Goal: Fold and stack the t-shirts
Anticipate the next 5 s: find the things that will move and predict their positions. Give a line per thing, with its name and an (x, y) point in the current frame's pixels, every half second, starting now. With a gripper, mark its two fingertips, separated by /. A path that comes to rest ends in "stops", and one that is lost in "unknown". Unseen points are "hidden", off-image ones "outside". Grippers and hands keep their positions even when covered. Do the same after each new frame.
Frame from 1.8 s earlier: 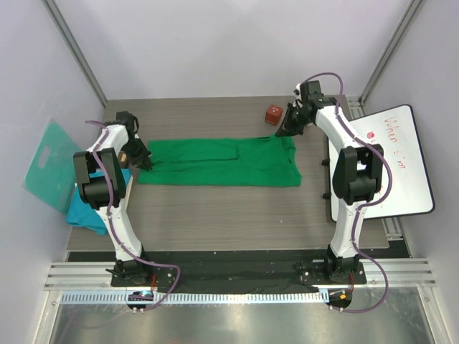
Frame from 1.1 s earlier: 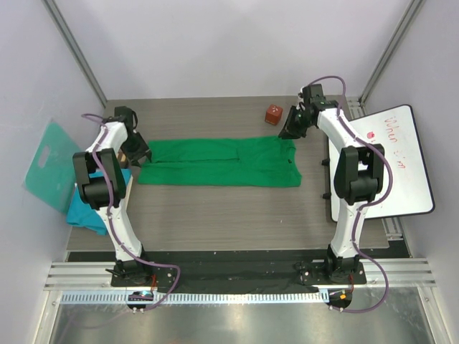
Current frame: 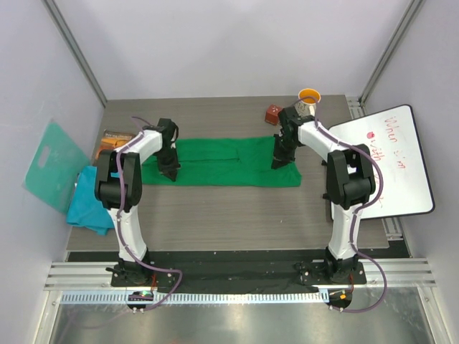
green t-shirt: (222, 162) (222, 162) (215, 169) (204, 173) (198, 175) (199, 174) (198, 174) (196, 175) (196, 176) (213, 167) (217, 164)
robot's left gripper: (174, 179)/(174, 179) (175, 181)/(175, 181) (180, 201)/(180, 201) (193, 220)/(193, 220) (216, 212)/(216, 212) (194, 188)/(198, 188) (181, 202)/(185, 202) (182, 205)/(182, 205) (195, 209)/(195, 209) (222, 195)/(222, 195) (217, 188)/(225, 188)
robot's right gripper: (273, 167)/(275, 168) (274, 172)/(274, 172) (266, 161)/(266, 161) (243, 142)/(243, 142) (229, 128)/(235, 131) (236, 117)/(241, 121) (233, 131)/(237, 133) (230, 141)/(231, 142) (227, 137)/(228, 138) (240, 125)/(242, 127) (233, 126)/(236, 130)

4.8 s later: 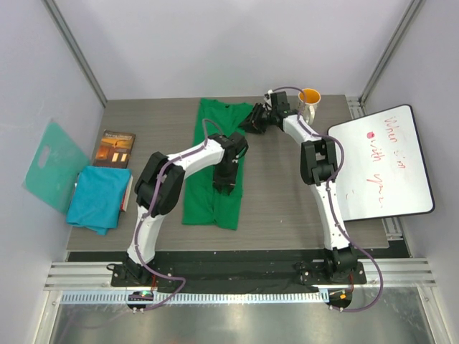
green t-shirt: (217, 164) (217, 164) (217, 164) (217, 164) (217, 164) (217, 164) (217, 164) (217, 166) (218, 160) (219, 148) (219, 138)
robot's left gripper: (222, 192)/(228, 193) (212, 172)/(220, 172) (182, 199)/(194, 196) (176, 212)/(188, 207) (184, 213)/(195, 208) (186, 214)/(195, 209) (190, 215)/(195, 212) (192, 216)/(192, 216) (189, 208)/(189, 208) (190, 180)/(190, 180) (194, 146)/(194, 146)
robot's right gripper: (238, 127)/(242, 130) (231, 115)/(234, 119) (247, 166)/(251, 170) (244, 218)/(252, 221) (243, 219)/(252, 223) (230, 217)/(239, 220) (229, 219)/(237, 221) (235, 225)/(235, 225) (239, 221)/(239, 221) (239, 183)/(239, 183) (237, 148)/(237, 148)

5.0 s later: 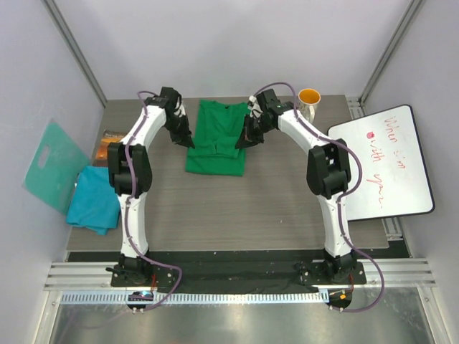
robot's left gripper: (194, 147)/(194, 147) (197, 151)/(197, 151) (204, 142)/(208, 140) (206, 138)/(206, 138) (198, 137)/(198, 137) (200, 133)/(201, 131) (198, 136)/(201, 132) (199, 132)/(199, 132) (199, 133)/(200, 132) (184, 130)/(187, 123) (201, 153)/(203, 152)
robot's right gripper: (237, 148)/(237, 148) (237, 156)/(237, 156) (231, 148)/(233, 150) (236, 137)/(236, 137) (237, 140)/(237, 140) (238, 136)/(239, 138) (240, 130)/(241, 134) (241, 130)/(241, 130) (243, 129)/(243, 131) (246, 135)/(246, 140) (234, 148)/(237, 150)

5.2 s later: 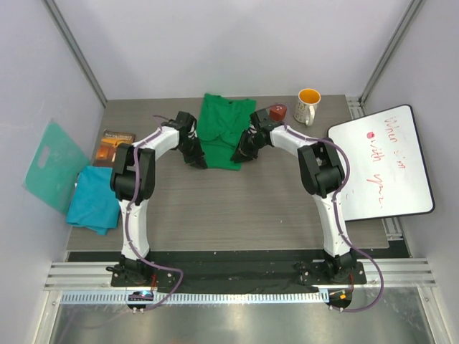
green t-shirt: (221, 133) (224, 139) (229, 153) (234, 165) (237, 176) (237, 176) (237, 176) (233, 170) (230, 167) stops
robot's left gripper: (204, 167)/(206, 166) (202, 174)/(202, 174) (196, 175)/(204, 173) (207, 188)/(213, 188) (209, 199)/(215, 199) (207, 196)/(215, 196) (215, 193)/(215, 193) (219, 200)/(219, 200) stops
robot's right gripper: (232, 159)/(235, 161) (236, 167)/(238, 168) (242, 188)/(243, 188) (252, 208)/(253, 208) (249, 185)/(252, 185) (238, 188)/(241, 188) (242, 193)/(244, 193) (239, 186)/(241, 186) (239, 180)/(240, 180) (241, 160)/(242, 160) (241, 140)/(242, 140)

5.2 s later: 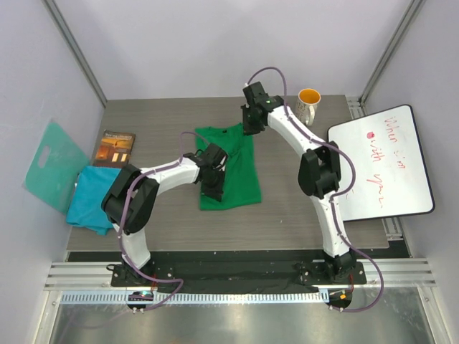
robot's left gripper: (220, 200)/(220, 200) (220, 197)/(222, 198) (219, 192)/(219, 192) (221, 180)/(221, 180) (220, 176)/(220, 176) (204, 158)/(204, 158) (196, 145)/(196, 145) (190, 145)/(193, 145) (187, 185)/(195, 184) (193, 188)/(203, 186) (196, 202)/(206, 199)
robot's right gripper: (244, 134)/(245, 134) (239, 172)/(239, 172) (244, 190)/(244, 190) (239, 192)/(239, 192) (237, 193)/(237, 193) (235, 193)/(235, 193) (236, 194)/(236, 194) (235, 194)/(235, 194) (243, 204)/(245, 204) (248, 180)/(258, 179) (264, 203)/(276, 204)

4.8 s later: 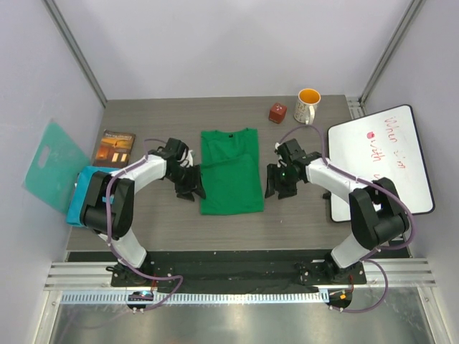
green t-shirt: (231, 172) (231, 172) (231, 172) (230, 172) (230, 163) (231, 153) (232, 148) stops
robot's left gripper: (195, 199)/(205, 196) (197, 204)/(206, 201) (201, 207)/(209, 204) (207, 209)/(207, 209) (206, 187)/(206, 187) (207, 149)/(207, 149) (211, 131)/(211, 131) (219, 133)/(219, 132) (216, 128)/(218, 127) (206, 133)/(210, 131) (202, 124)/(206, 123)
robot's right gripper: (266, 196)/(278, 197) (259, 204)/(271, 205) (249, 202)/(259, 204) (250, 207)/(250, 207) (253, 202)/(253, 202) (247, 165)/(247, 165) (254, 146)/(254, 146) (256, 146)/(256, 146) (253, 136)/(259, 140) (261, 133)/(267, 140) (259, 115)/(264, 119)

